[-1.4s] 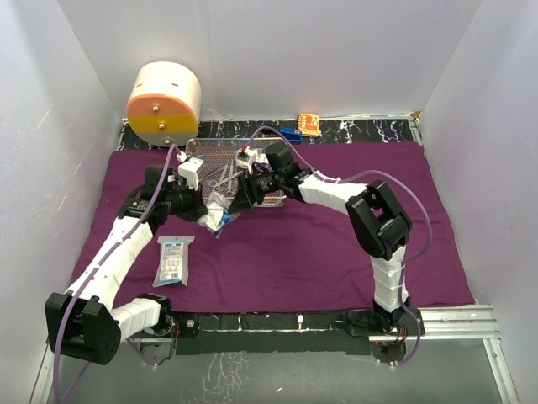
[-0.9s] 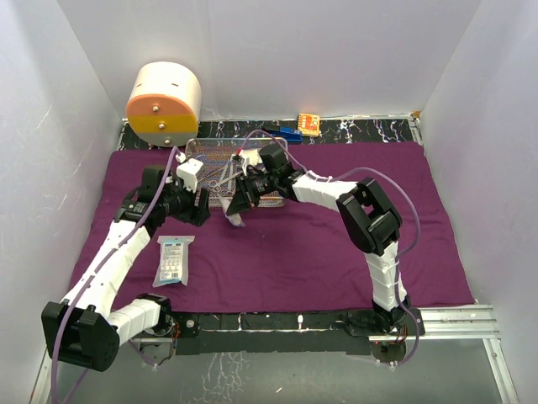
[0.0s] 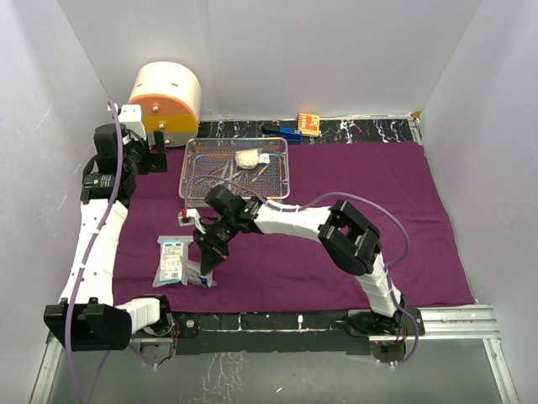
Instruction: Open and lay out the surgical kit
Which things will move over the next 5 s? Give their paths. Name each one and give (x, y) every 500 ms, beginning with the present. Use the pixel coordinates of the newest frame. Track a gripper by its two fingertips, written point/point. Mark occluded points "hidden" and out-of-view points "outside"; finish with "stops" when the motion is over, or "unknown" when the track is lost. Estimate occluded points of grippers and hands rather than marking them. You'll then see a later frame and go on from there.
cream gauze packet: (247, 158) (247, 158) (247, 158) (247, 158) (247, 158) (247, 158) (247, 158) (249, 160) (246, 156) (240, 161) (231, 184)
robot's left gripper: (130, 155)/(163, 154) (134, 154)/(167, 154) (136, 155)/(168, 155) (140, 155)/(171, 155) (156, 155)/(184, 155) (215, 145)/(230, 148) (234, 155)/(244, 156) (243, 158)/(244, 158) (242, 153)/(243, 153) (231, 153)/(232, 154) (224, 176)/(225, 177)
robot's right gripper: (202, 273)/(202, 272) (213, 253)/(213, 252) (211, 256)/(211, 254) (207, 263)/(208, 256) (220, 234)/(224, 221) (278, 201)/(284, 189) (307, 212)/(316, 201) (308, 210)/(316, 199) (301, 188)/(309, 178) (267, 165)/(279, 155) (238, 188)/(243, 183)

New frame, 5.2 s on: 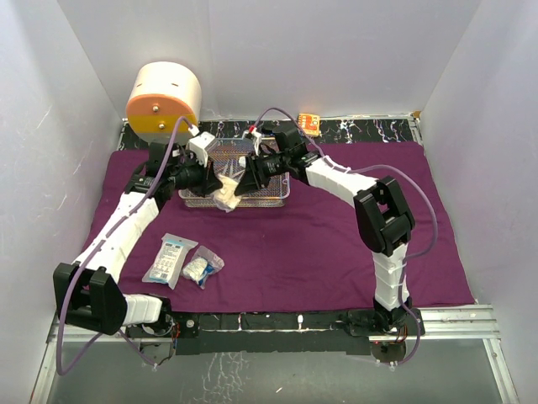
cream gauze packet: (228, 193) (213, 235) (201, 264) (196, 262) (198, 260) stops
robot's left gripper: (222, 184)/(223, 184) (192, 182)/(212, 193) (144, 170)/(172, 171) (147, 169)/(174, 170) (151, 166)/(178, 168) (169, 157)/(193, 159) (227, 147)/(244, 156) (249, 154)/(257, 162) (255, 161)/(260, 167) (256, 163)/(257, 164) (254, 157)/(254, 158)
robot's right gripper: (234, 192)/(236, 190) (225, 231)/(225, 230) (202, 256)/(203, 255) (203, 260)/(204, 258) (203, 257)/(207, 251) (216, 226)/(222, 214) (283, 200)/(290, 189) (317, 202)/(326, 194) stops

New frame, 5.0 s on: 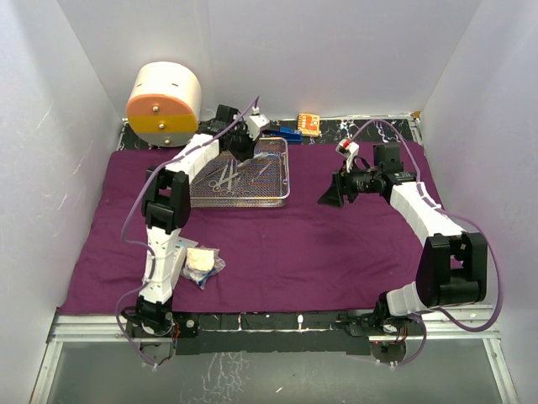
small narrow white packet: (253, 159) (251, 165) (250, 170) (250, 170) (250, 170) (247, 167) (243, 164) (239, 177) (235, 189) (225, 249) (222, 262)
robot's left gripper: (253, 156)/(254, 157) (252, 147)/(253, 148) (246, 150)/(251, 155) (244, 163)/(251, 168) (249, 168)/(251, 170) (250, 162)/(250, 163) (241, 157)/(242, 158) (239, 175)/(239, 176) (234, 178)/(239, 183) (175, 158)/(197, 165) (168, 156)/(191, 161)
robot's right gripper: (318, 200)/(325, 192) (309, 191)/(316, 182) (301, 187)/(308, 179) (301, 189)/(308, 181) (301, 190)/(308, 181) (299, 185)/(306, 176) (265, 172)/(275, 161) (242, 176)/(246, 172) (242, 179)/(242, 178) (230, 243)/(230, 242) (226, 266)/(227, 265)

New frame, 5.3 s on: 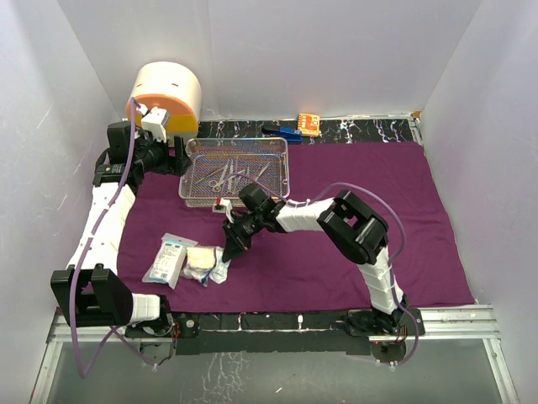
thin metal tweezers: (211, 174) (211, 174) (211, 174) (211, 174) (211, 174) (211, 174) (211, 174) (213, 171) (227, 160) (250, 157) (256, 158)
robot's left gripper: (168, 156)/(191, 161) (168, 156)/(191, 161) (171, 158)/(193, 163) (177, 163)/(198, 167) (199, 156)/(216, 163) (207, 167)/(218, 174) (211, 171)/(216, 175) (215, 172)/(216, 173) (227, 150)/(228, 150) (252, 166)/(253, 167) (254, 166)/(255, 167)
robot's right gripper: (223, 259)/(223, 258) (226, 256)/(226, 255) (221, 251)/(225, 244) (231, 240)/(236, 229) (280, 200)/(286, 186) (307, 211)/(314, 201) (308, 210)/(314, 201) (307, 202)/(313, 194) (287, 171)/(296, 165) (263, 147)/(274, 148) (262, 148)/(268, 150)

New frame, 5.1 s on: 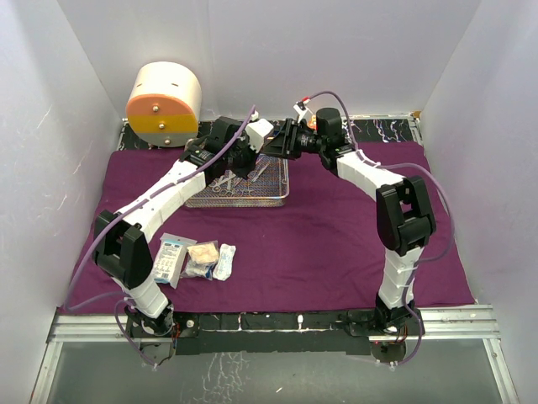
thin metal tweezers: (256, 158) (256, 158) (256, 158) (257, 179) (255, 219) (249, 261) (253, 259) stops
robot's left gripper: (254, 166)/(255, 167) (254, 166)/(255, 167) (254, 166)/(255, 167) (250, 168)/(261, 180) (199, 142)/(218, 152) (198, 145)/(217, 155) stops
robot's right gripper: (261, 150)/(266, 152) (259, 152)/(261, 153) (260, 154)/(261, 155) (261, 160)/(262, 160) (246, 219)/(247, 219) (246, 240)/(246, 240) (245, 240)/(245, 240) (244, 240)/(245, 239) (245, 240)/(247, 239) stops

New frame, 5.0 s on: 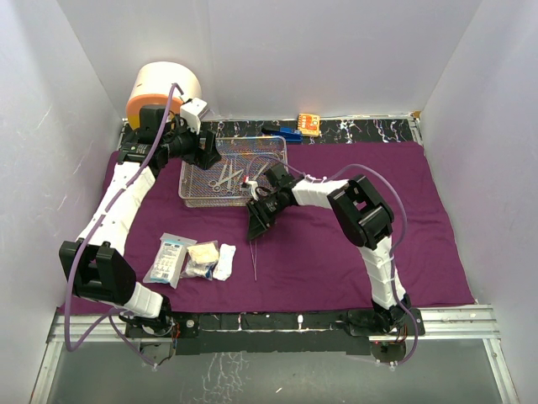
robot's left gripper: (202, 146)/(221, 156) (201, 148)/(220, 159) (210, 157)/(225, 163) (233, 168)/(243, 175) (236, 169)/(243, 175) (236, 161)/(242, 164) (237, 166)/(244, 170) (238, 170)/(242, 173) (241, 170)/(242, 171) (242, 166)/(243, 166) (241, 175)/(246, 178)
robot's right gripper: (247, 238)/(249, 237) (244, 229)/(246, 227) (264, 200)/(267, 197) (305, 197)/(308, 195) (312, 196)/(314, 194) stops

